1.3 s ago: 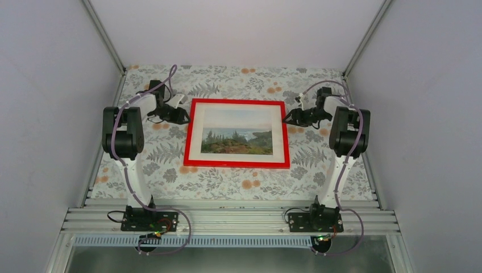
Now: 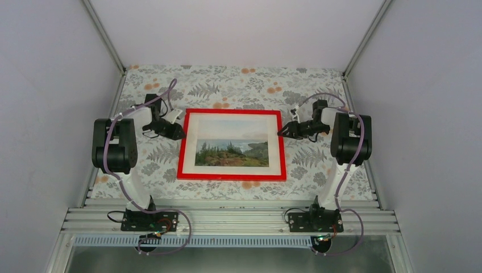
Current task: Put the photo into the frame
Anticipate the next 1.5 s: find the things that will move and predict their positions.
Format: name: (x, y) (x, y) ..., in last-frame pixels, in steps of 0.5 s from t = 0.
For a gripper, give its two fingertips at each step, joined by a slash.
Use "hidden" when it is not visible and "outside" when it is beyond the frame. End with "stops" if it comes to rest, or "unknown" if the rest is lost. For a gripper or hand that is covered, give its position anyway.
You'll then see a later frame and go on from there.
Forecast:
robot's left gripper: (182, 135)/(185, 136) (173, 125)/(188, 131) (151, 75)/(170, 83) (138, 97)/(159, 99)
robot's right gripper: (278, 135)/(283, 136) (279, 130)/(290, 131) (307, 91)/(322, 87) (315, 109)/(329, 109)

